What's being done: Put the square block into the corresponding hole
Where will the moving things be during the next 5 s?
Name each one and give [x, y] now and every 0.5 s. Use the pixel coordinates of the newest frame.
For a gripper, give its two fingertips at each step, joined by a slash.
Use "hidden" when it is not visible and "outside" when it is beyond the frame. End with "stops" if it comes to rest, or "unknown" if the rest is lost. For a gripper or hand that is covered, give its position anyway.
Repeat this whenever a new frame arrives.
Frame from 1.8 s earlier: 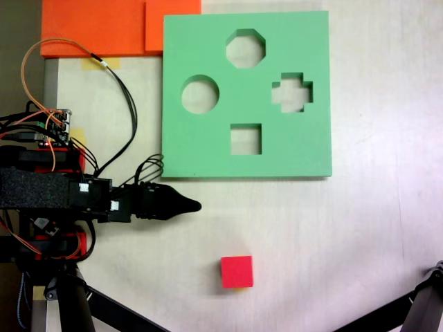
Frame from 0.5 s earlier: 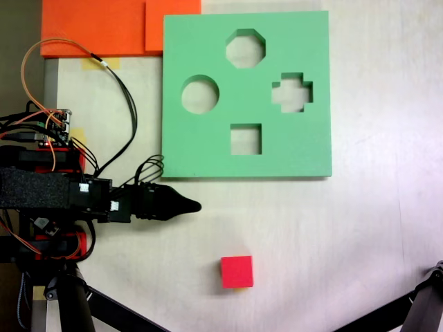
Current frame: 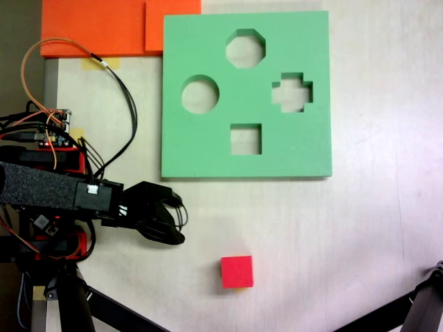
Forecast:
red square block: [237, 272] [237, 272] [237, 272] [237, 272] hidden hidden hidden hidden [235, 243] [243, 171] [239, 139]
gripper: [197, 228]/[174, 207] [194, 245]/[151, 203] [243, 265]/[187, 209] [262, 283]/[212, 226] [264, 286]/[217, 232] [245, 272]/[217, 239] [243, 271]/[217, 239] [235, 263]/[214, 237] [239, 261]/[215, 233] [250, 160]/[217, 145] [251, 151]/[219, 136]

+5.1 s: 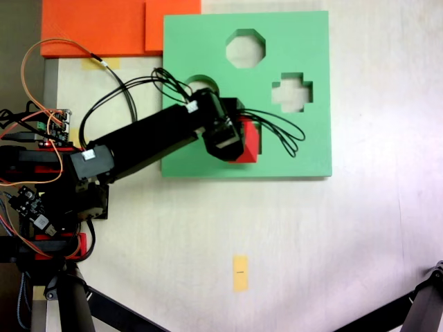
red square block: [239, 140] [237, 136] [237, 136] [240, 135] [242, 132] [243, 131] [244, 135] stops
gripper: [251, 152]/[219, 136] [249, 148]/[217, 134] [249, 148]/[218, 134] [252, 148]/[221, 133] [254, 143]/[222, 129] [254, 142]/[224, 128] [265, 150]/[223, 130] [263, 138]/[201, 116] [196, 200]/[160, 174] [231, 215]/[197, 203] [206, 196]/[183, 197]

